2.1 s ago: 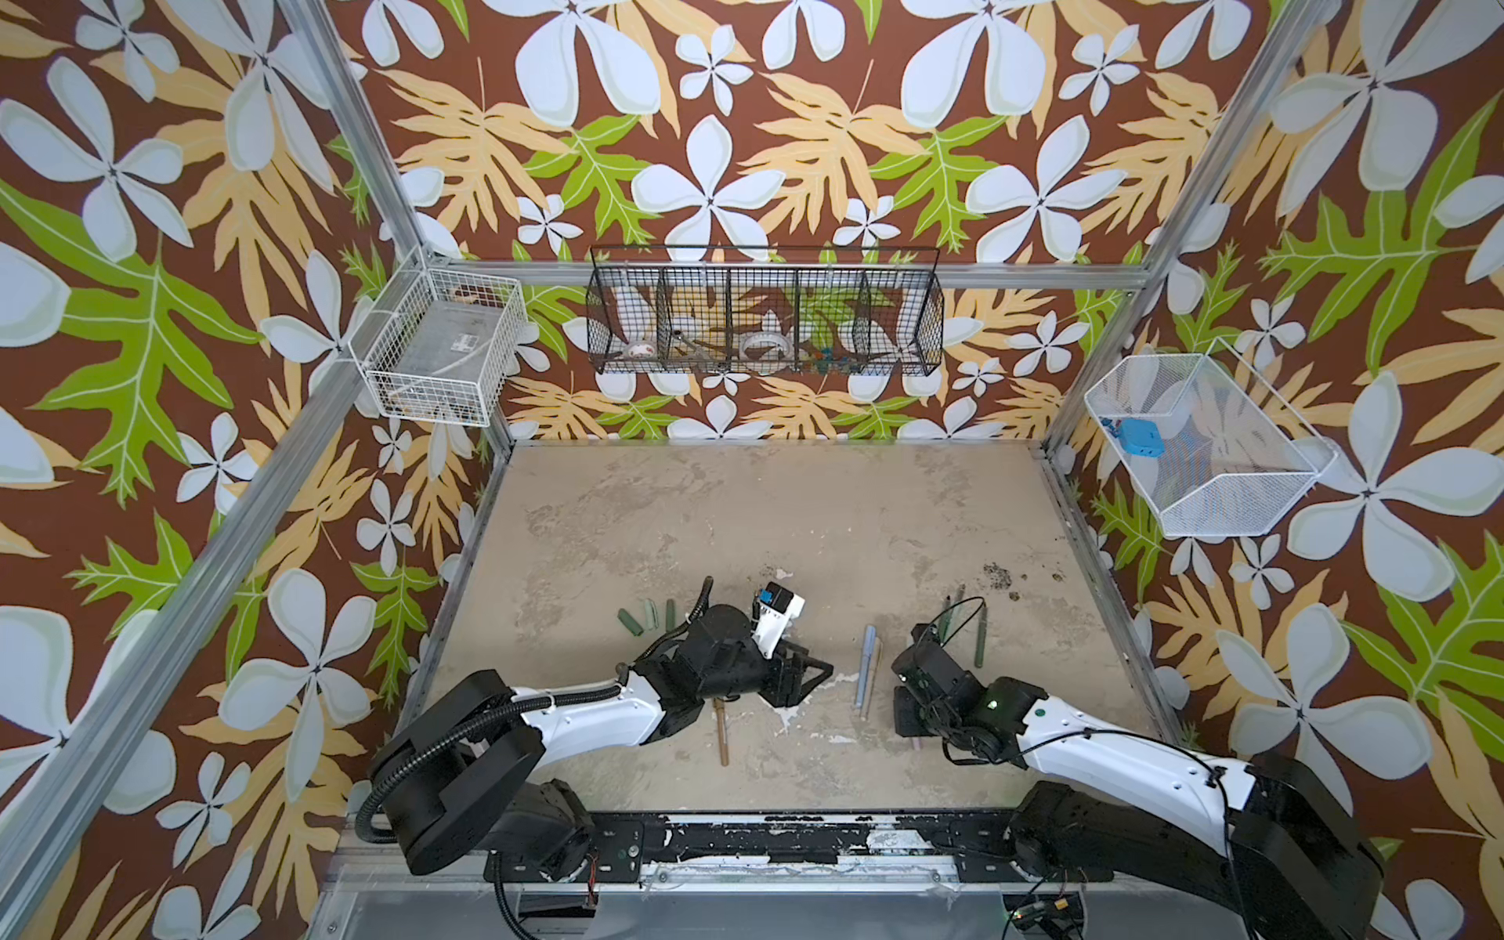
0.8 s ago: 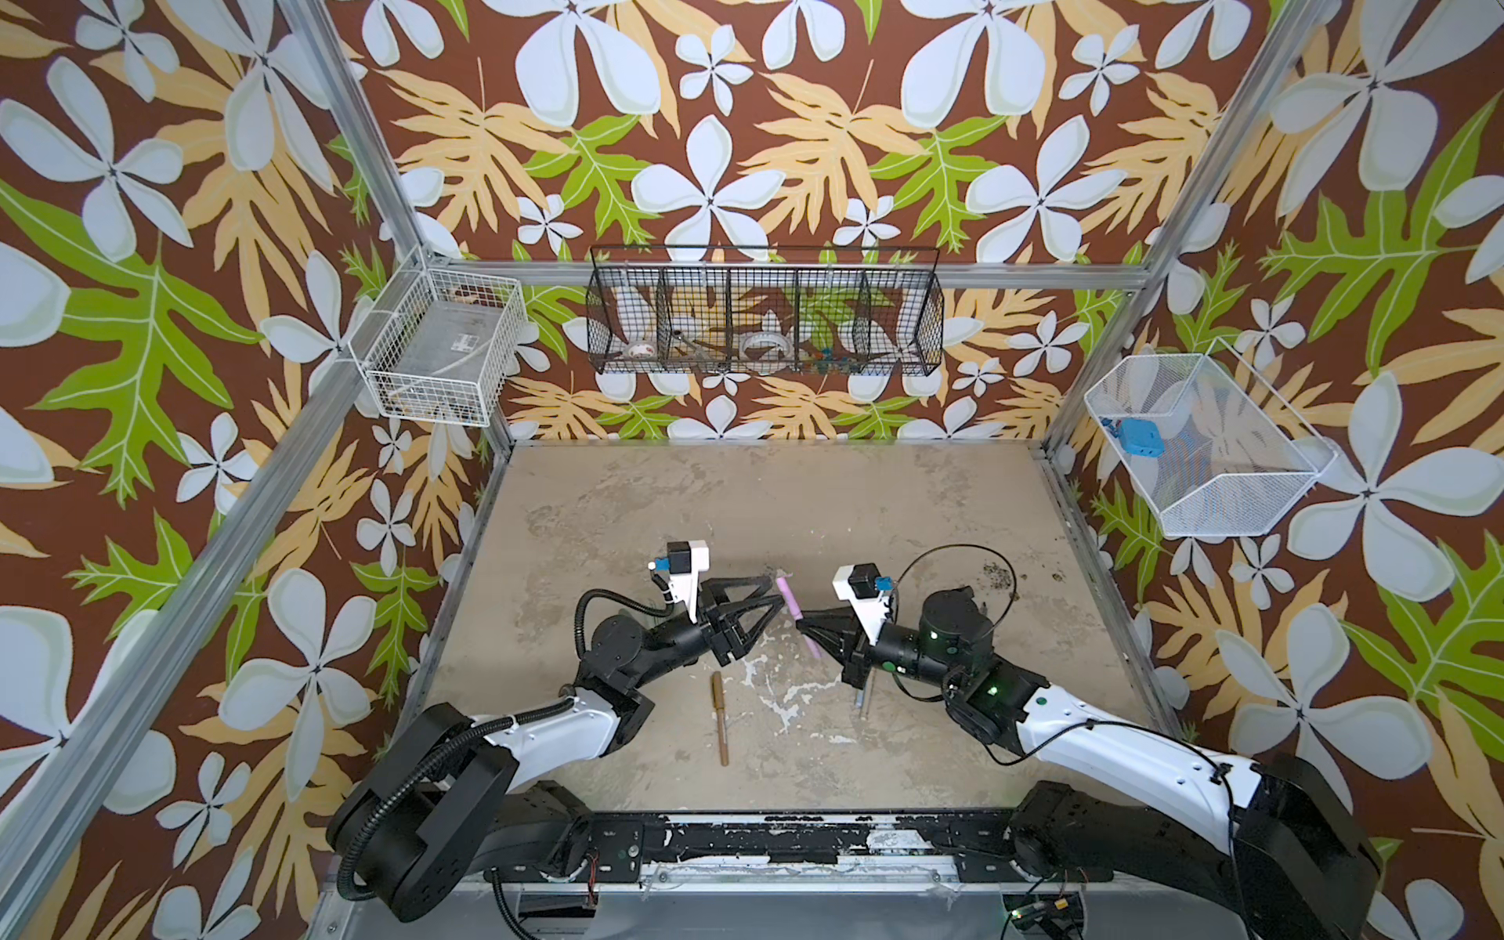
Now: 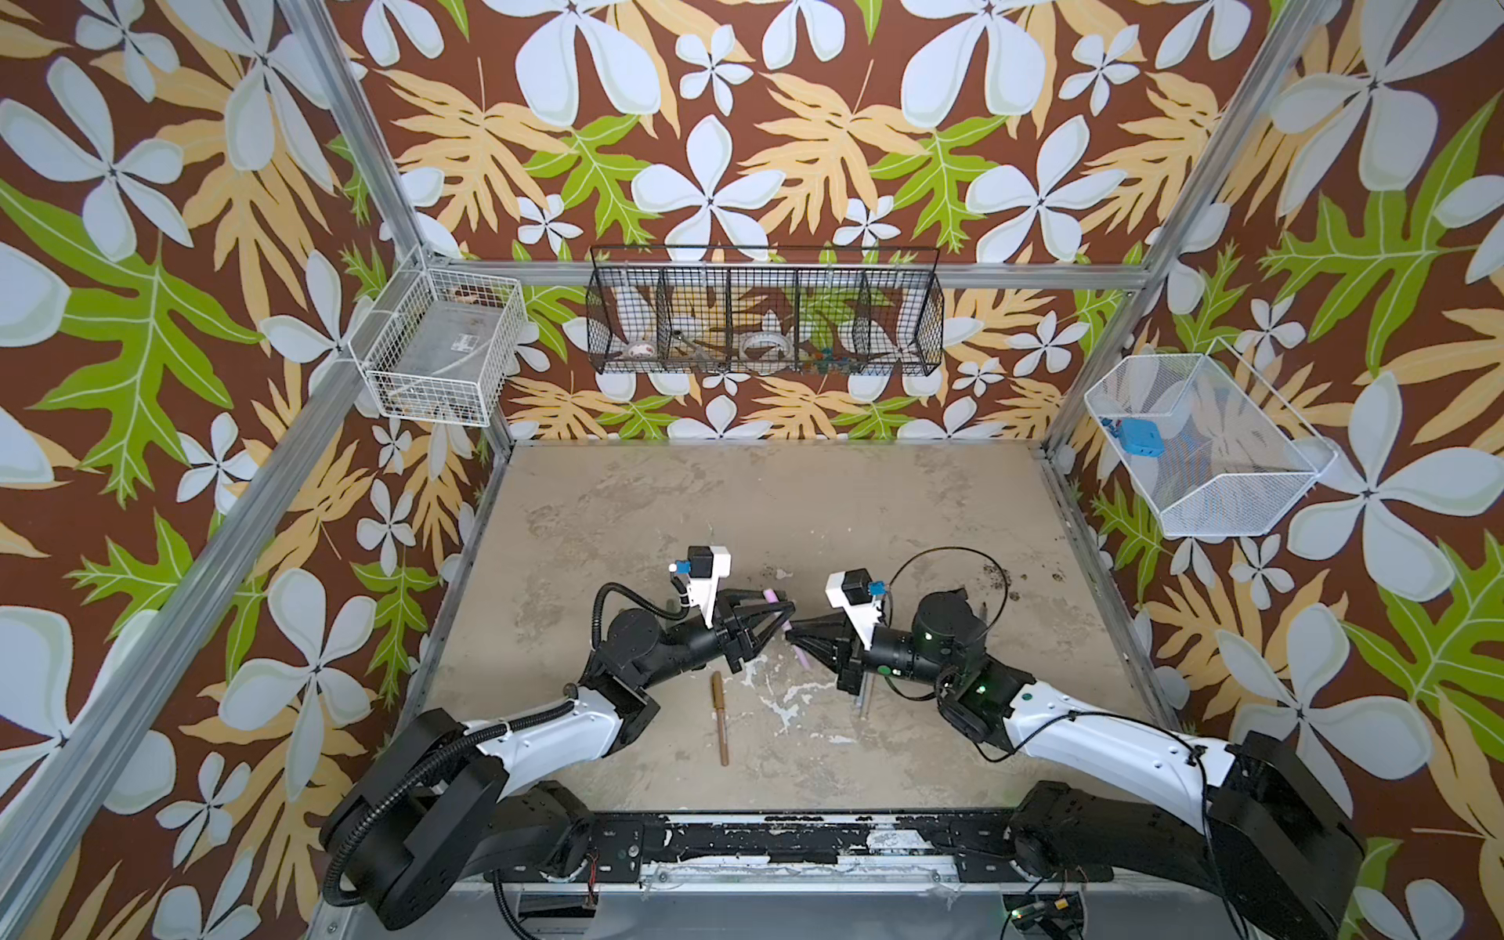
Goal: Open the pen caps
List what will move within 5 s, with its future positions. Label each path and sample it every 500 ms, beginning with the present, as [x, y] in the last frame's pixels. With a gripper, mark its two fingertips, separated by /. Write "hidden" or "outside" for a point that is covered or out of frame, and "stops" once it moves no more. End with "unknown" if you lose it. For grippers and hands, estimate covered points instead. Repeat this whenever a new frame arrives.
pink pen body: [787, 632] [789, 636] [791, 637] [787, 634] [780, 632] [774, 635] [767, 637] [790, 638] [902, 587] hidden hidden
pink pen cap: [773, 604] [775, 608] [779, 609] [775, 606] [768, 604] [757, 603] [739, 593] [724, 580] hidden hidden hidden
robot's left gripper: [786, 597]/[793, 607] [790, 603]/[793, 608] [795, 608]/[799, 616] [796, 612]/[798, 615] [787, 602]/[791, 607] [776, 604]/[780, 608] [757, 588]/[761, 591] [737, 572]/[742, 574] [704, 571]/[710, 569] [688, 596]/[694, 594] [685, 599]/[691, 597]
robot's right gripper: [787, 634]/[788, 632] [783, 645]/[792, 620] [779, 641]/[780, 639] [777, 642]/[778, 639] [776, 632]/[778, 629] [763, 642]/[764, 638] [764, 647]/[767, 644] [778, 643]/[781, 640] [900, 585]/[904, 585] [962, 598]/[966, 599] [979, 612]/[982, 614]

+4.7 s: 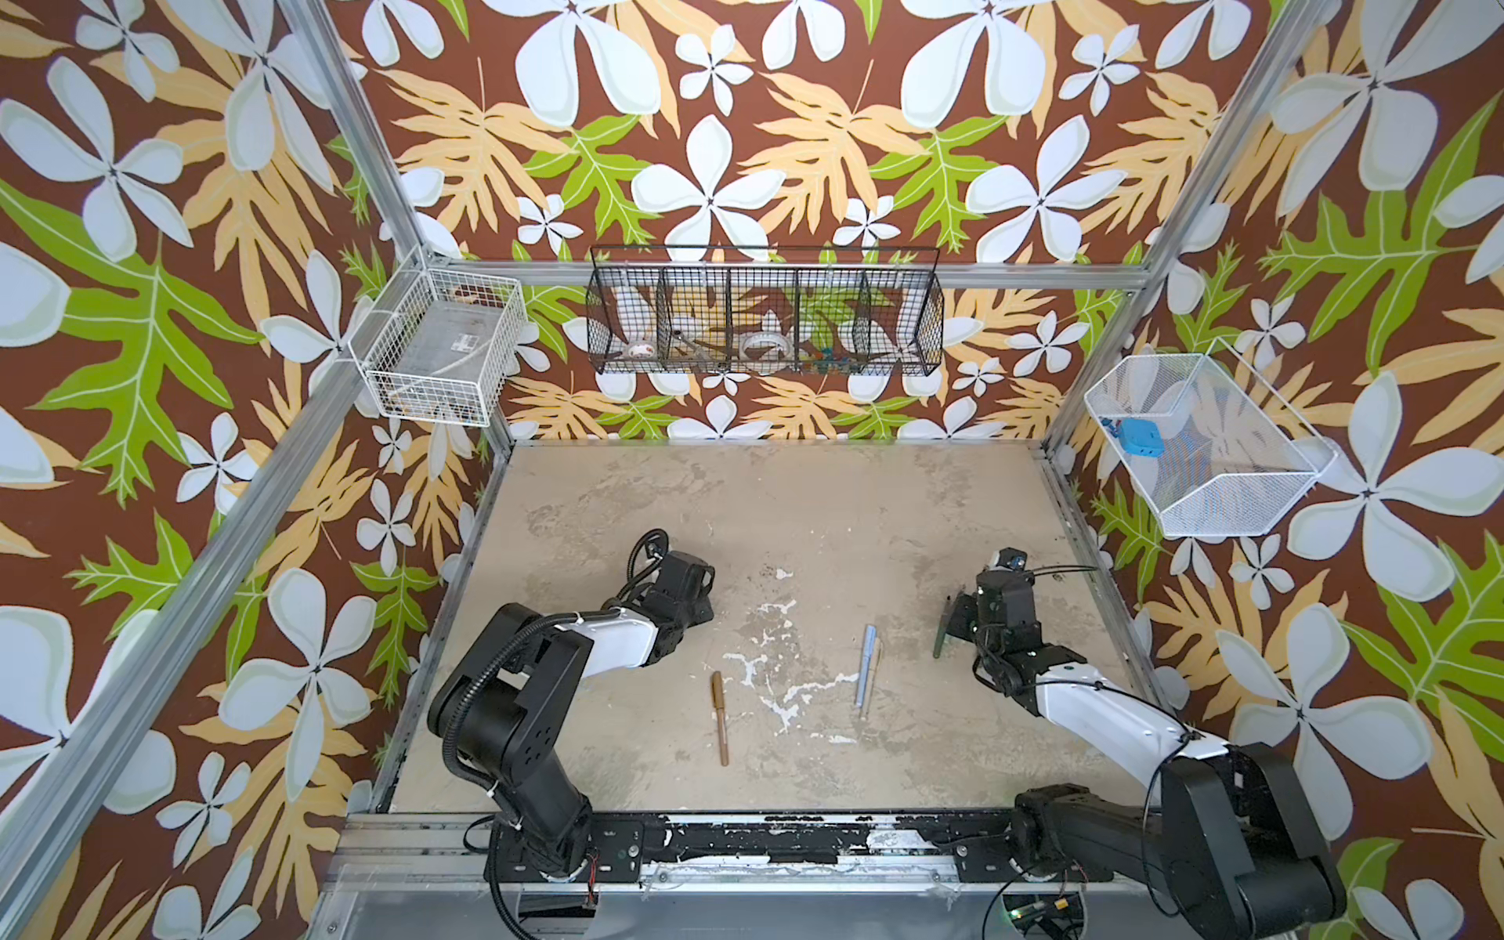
robot's left gripper: [685, 599]/[691, 597] [686, 598]/[692, 596] [684, 599]/[699, 595] [685, 597]/[712, 591] [767, 596]/[793, 603] [795, 606]/[820, 616] stops
robot's right gripper: [969, 601]/[973, 602] [971, 615]/[975, 617] [963, 612]/[975, 618] [953, 591]/[967, 596] [899, 594]/[915, 596] [891, 626]/[909, 628] [874, 656]/[892, 657] [874, 657]/[887, 657] [873, 653]/[883, 653] [865, 663]/[885, 661] [878, 688]/[896, 685]

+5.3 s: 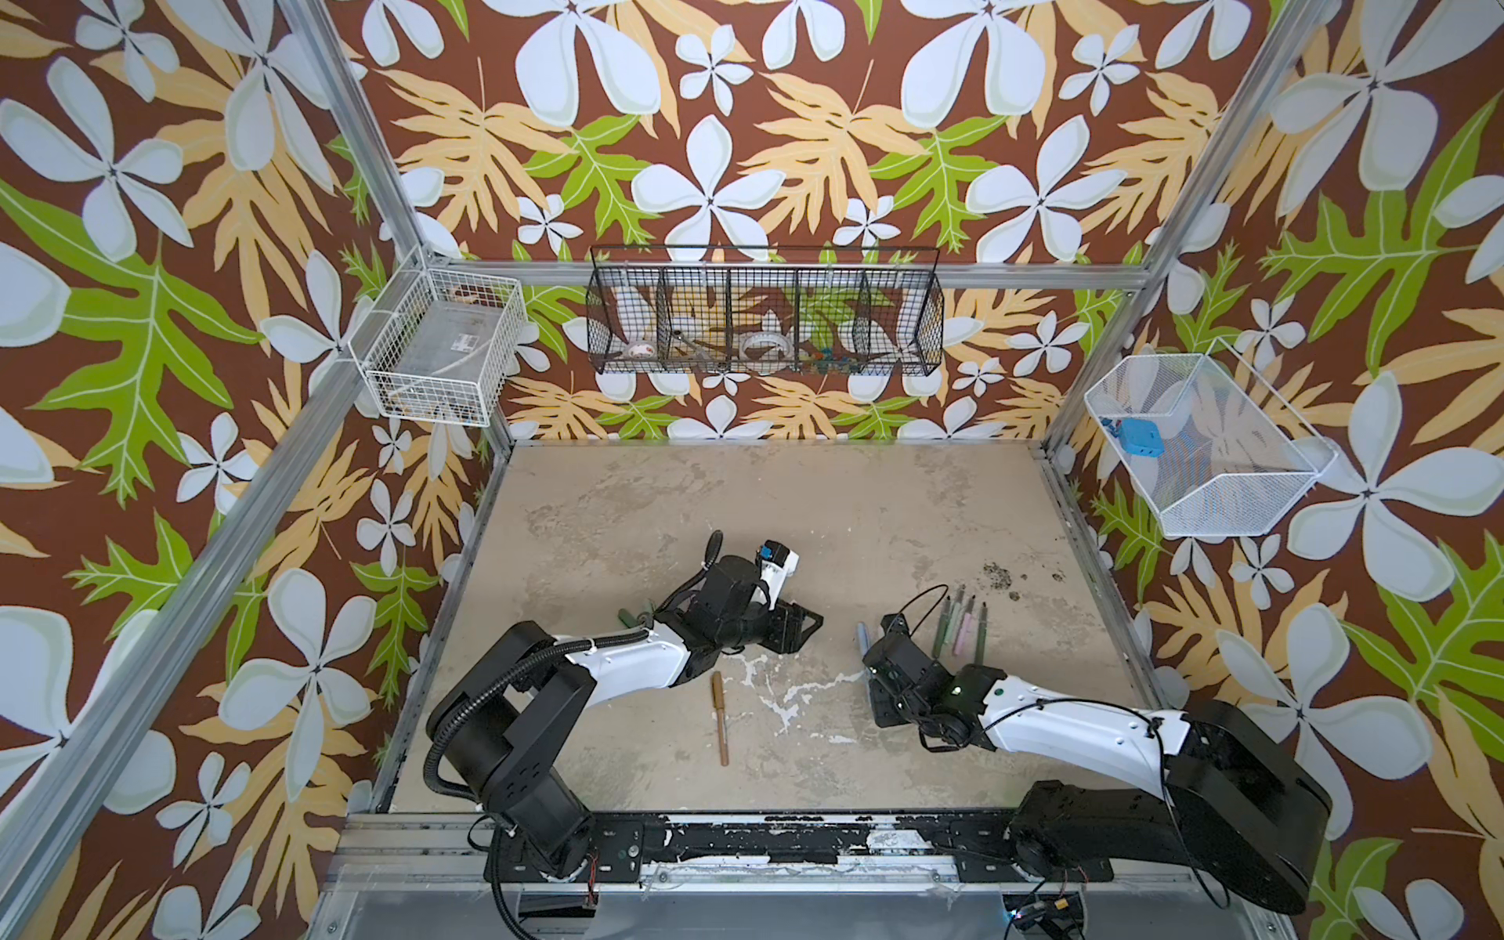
beige pen body: hidden hidden [846, 587] [838, 593] [820, 604] [799, 622] [785, 634] stops
beige pen cap: hidden hidden [837, 557] [825, 560] [803, 569] [782, 590] [768, 604] stops
robot's left gripper: [797, 612]/[823, 623] [796, 612]/[822, 622] [767, 604]/[795, 611] [739, 590]/[766, 602] [751, 591]/[773, 609] [768, 593]/[787, 611] [771, 595]/[783, 605] [781, 603]/[784, 606] [786, 611]/[789, 616] stops
robot's right gripper: [880, 692]/[895, 690] [883, 690]/[887, 689] [856, 591]/[859, 591] [831, 596]/[834, 594] [815, 605]/[818, 603] [794, 626]/[796, 623] [790, 638]/[791, 635] [788, 640]/[793, 632] [782, 646]/[785, 639] stops

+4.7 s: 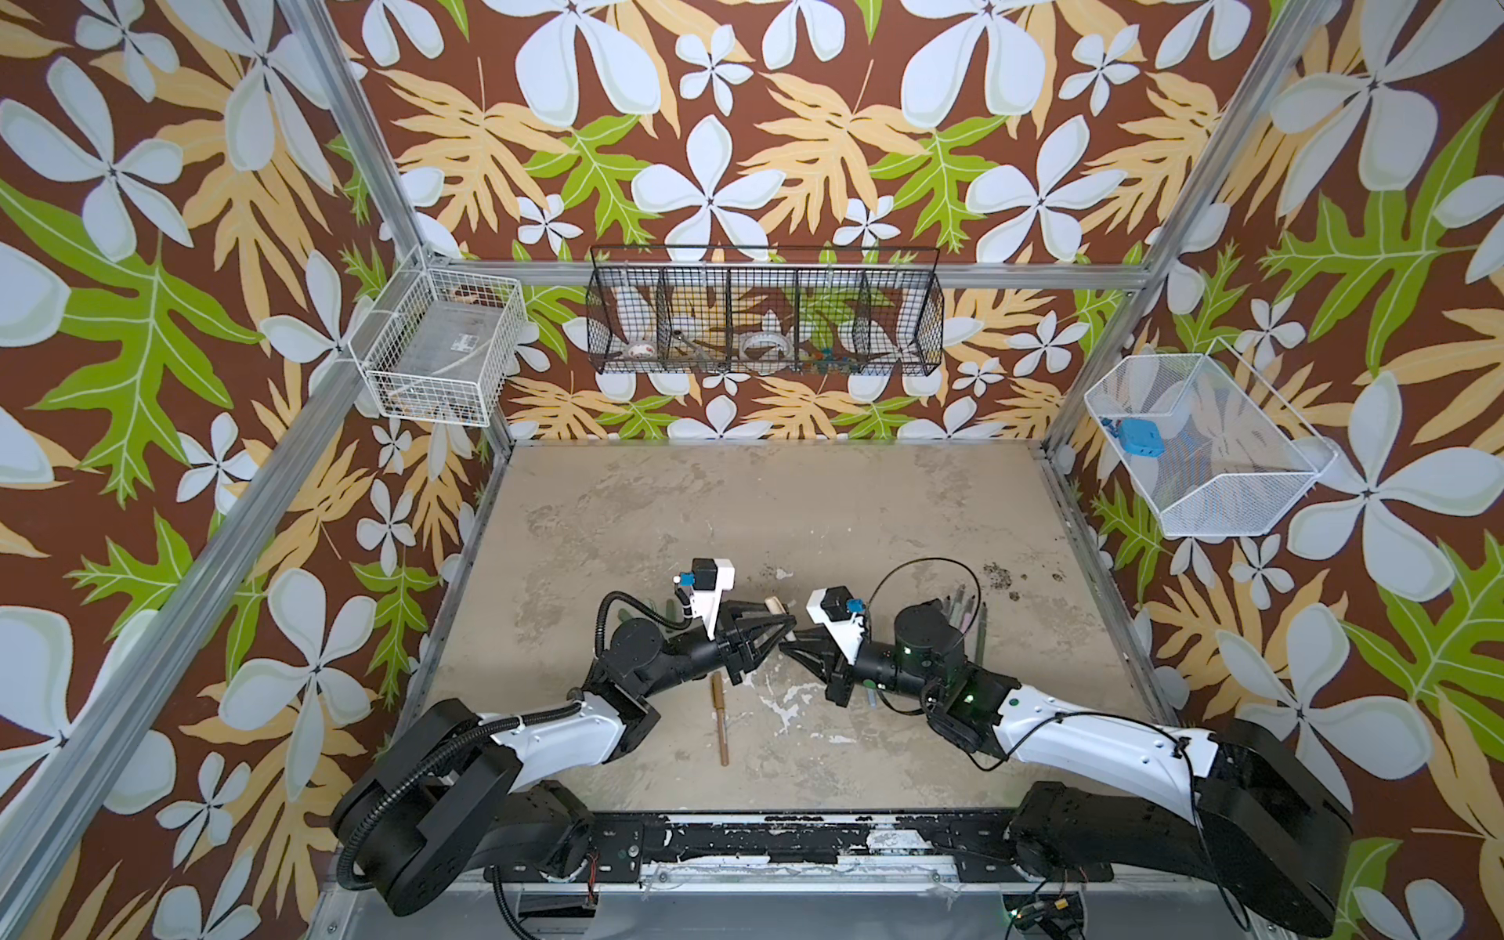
beige pen body: [790, 637] [783, 637] [777, 637] [772, 635] [764, 636] [761, 648] [780, 661] [881, 594] hidden hidden hidden
beige pen cap: [775, 611] [769, 610] [763, 609] [756, 607] [749, 608] [737, 603] [721, 590] hidden hidden hidden hidden
robot's left gripper: [788, 610]/[794, 620] [790, 611]/[795, 619] [786, 611]/[789, 615] [772, 604]/[776, 607] [764, 608]/[768, 611] [754, 601]/[758, 604] [738, 584]/[743, 586] [718, 575]/[724, 574] [718, 593]/[725, 592] [709, 595]/[716, 593] [702, 598]/[730, 593]
robot's right gripper: [781, 645]/[782, 642] [777, 648]/[778, 645] [770, 647]/[772, 643] [767, 637]/[769, 634] [755, 649]/[756, 646] [754, 649]/[756, 646] [765, 678]/[766, 674] [869, 594]/[872, 594] [918, 604]/[921, 604] [915, 605]/[926, 608] [891, 586]/[911, 587]

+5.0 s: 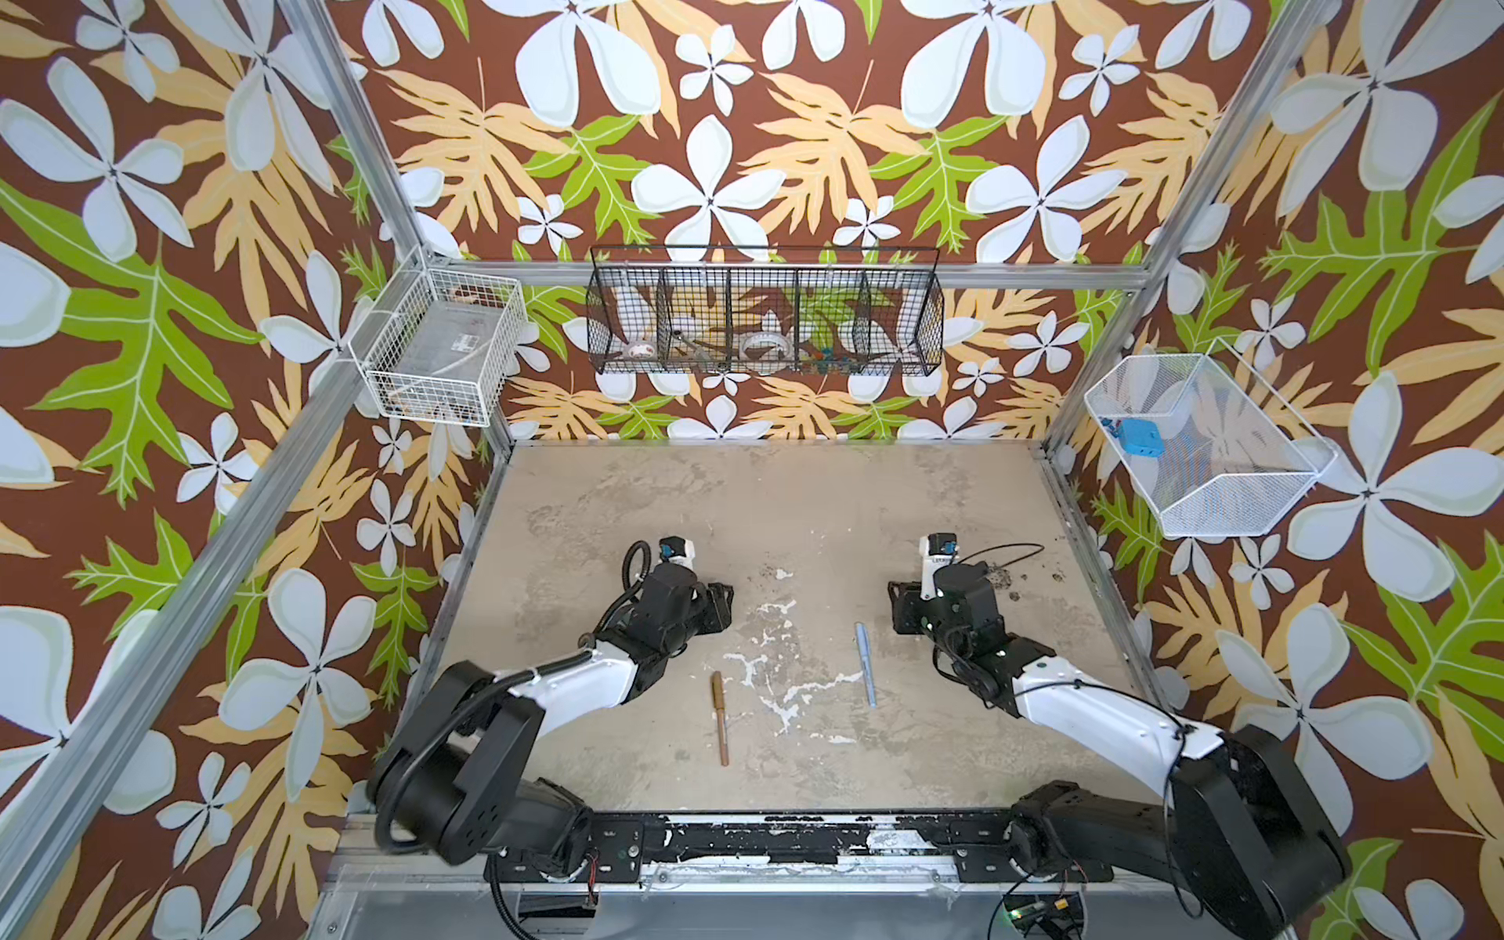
light blue pen body: [867, 670] [867, 670] [867, 670] [867, 668] [866, 649] [861, 609] [853, 631] [833, 646] [824, 641] [809, 621] [800, 622]
light blue pen cap: [860, 639] hidden hidden hidden hidden [855, 566] [850, 590] [826, 609] [819, 605] [806, 584] [808, 590]
robot's left gripper: [705, 596]/[733, 592] [745, 587]/[770, 591] [759, 590]/[783, 596] [759, 588]/[783, 594] [759, 592]/[783, 600] [769, 594]/[788, 611] [804, 617]/[818, 639] [827, 634]/[836, 656] [836, 648]/[838, 654] [805, 605]/[810, 609] [794, 606]/[799, 610]
robot's right gripper: [890, 585]/[911, 586] [846, 614]/[866, 611] [850, 633]/[871, 630] [853, 639]/[864, 637] [850, 607]/[854, 607] [850, 574]/[854, 573] [852, 591]/[854, 588] [826, 611]/[827, 607] [822, 613]/[823, 608] [832, 588]/[849, 567] [806, 601]/[824, 582]

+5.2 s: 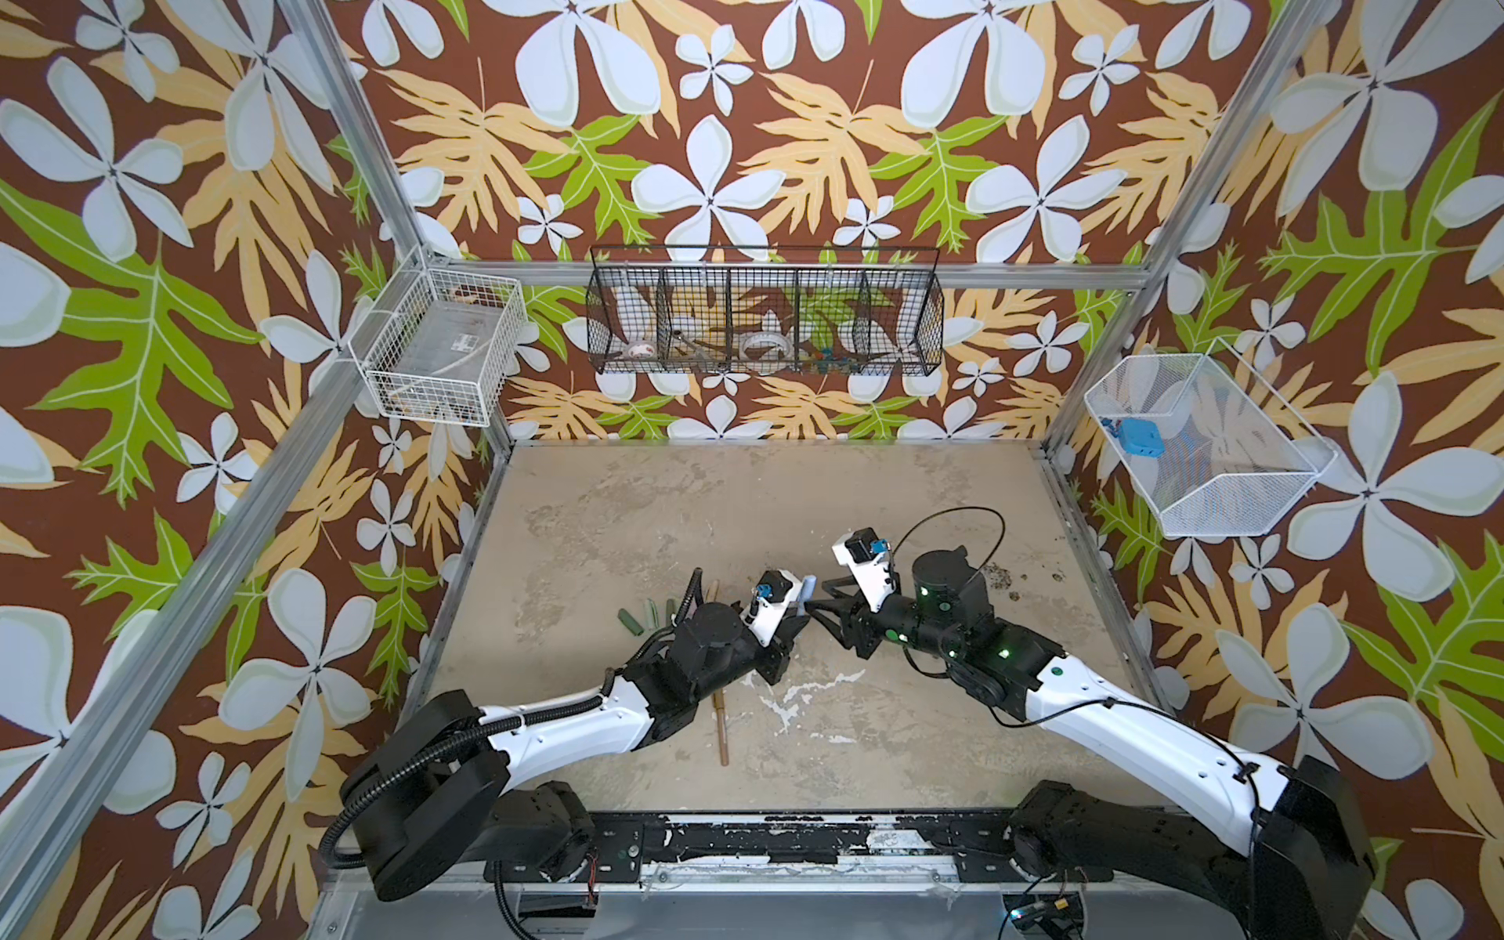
light blue pen body: [797, 623] [801, 627] [804, 627] [807, 631] [814, 632] [816, 635] [806, 628] [762, 598] [745, 588] [741, 587] [766, 592]
light blue pen cap: [808, 592] [816, 597] [820, 597] [823, 600] [837, 604] [870, 585] [890, 564] [835, 584] hidden hidden hidden
robot's left gripper: [803, 614]/[808, 618] [812, 625]/[817, 630] [810, 622]/[820, 633] [814, 626]/[817, 628] [833, 628]/[837, 633] [835, 631]/[839, 636] [817, 628]/[821, 633] [765, 582]/[770, 584] [747, 576]/[753, 577] stops
robot's right gripper: [805, 606]/[822, 588] [806, 605]/[813, 598] [809, 607]/[811, 604] [804, 610]/[807, 608] [832, 609]/[834, 606] [839, 611]/[841, 608] [886, 565]/[888, 564] [821, 592]/[824, 591] [747, 609]/[750, 609] [726, 604]/[735, 605] [783, 568]/[804, 571]

